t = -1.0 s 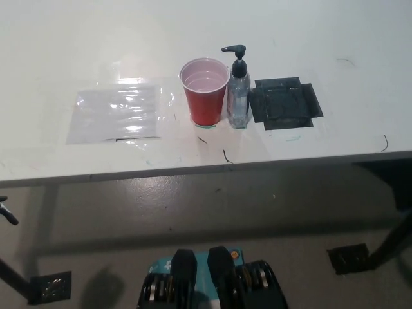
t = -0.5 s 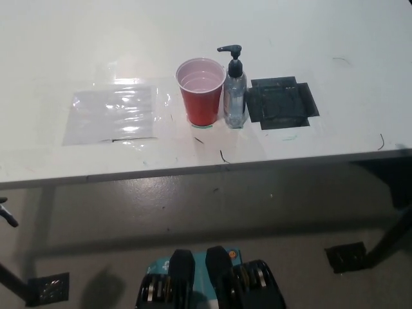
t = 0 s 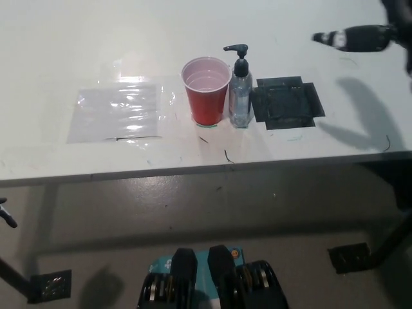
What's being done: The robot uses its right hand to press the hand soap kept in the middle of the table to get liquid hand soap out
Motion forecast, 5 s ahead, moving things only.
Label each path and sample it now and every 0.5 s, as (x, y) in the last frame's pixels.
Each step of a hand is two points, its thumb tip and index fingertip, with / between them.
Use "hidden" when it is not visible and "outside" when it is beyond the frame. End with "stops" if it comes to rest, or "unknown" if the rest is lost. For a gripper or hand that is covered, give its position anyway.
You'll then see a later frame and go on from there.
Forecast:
left robot hand: (15, 226)/(6, 200) (14, 224)/(3, 197) (14, 218)/(4, 191) (11, 216)/(1, 189) (12, 211)/(2, 185) (13, 197)/(3, 169) (13, 186)/(3, 157) (12, 183)/(3, 154) (12, 180)/(3, 152) (17, 183)/(8, 154) (14, 180)/(6, 153)
right robot hand: (313, 37)/(341, 0) (263, 54)/(267, 0) (237, 86)/(224, 12) (229, 106)/(204, 33) (238, 113)/(210, 46) (232, 120)/(202, 55) (232, 123)/(198, 61) (244, 122)/(207, 63) (246, 122)/(209, 63) (236, 120)/(203, 61) (240, 118)/(208, 59)

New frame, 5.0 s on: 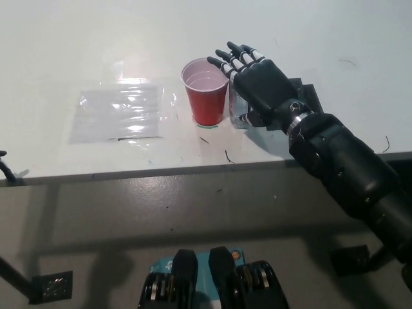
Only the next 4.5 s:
left robot hand: (14, 180)/(6, 153) (14, 176)/(6, 148) (15, 177)/(8, 149) (15, 182)/(7, 153) (16, 201)/(8, 174) (15, 206)/(5, 179) (14, 210)/(4, 183) (14, 212)/(4, 185) (15, 215)/(6, 189) (17, 218)/(8, 191)
right robot hand: (240, 118)/(208, 59) (242, 117)/(210, 58) (243, 117)/(214, 57) (245, 121)/(217, 59) (266, 75)/(238, 4) (271, 33)/(254, 0) (329, 59)/(324, 8) (362, 140)/(381, 56) (376, 201)/(405, 130) (380, 214)/(411, 151)

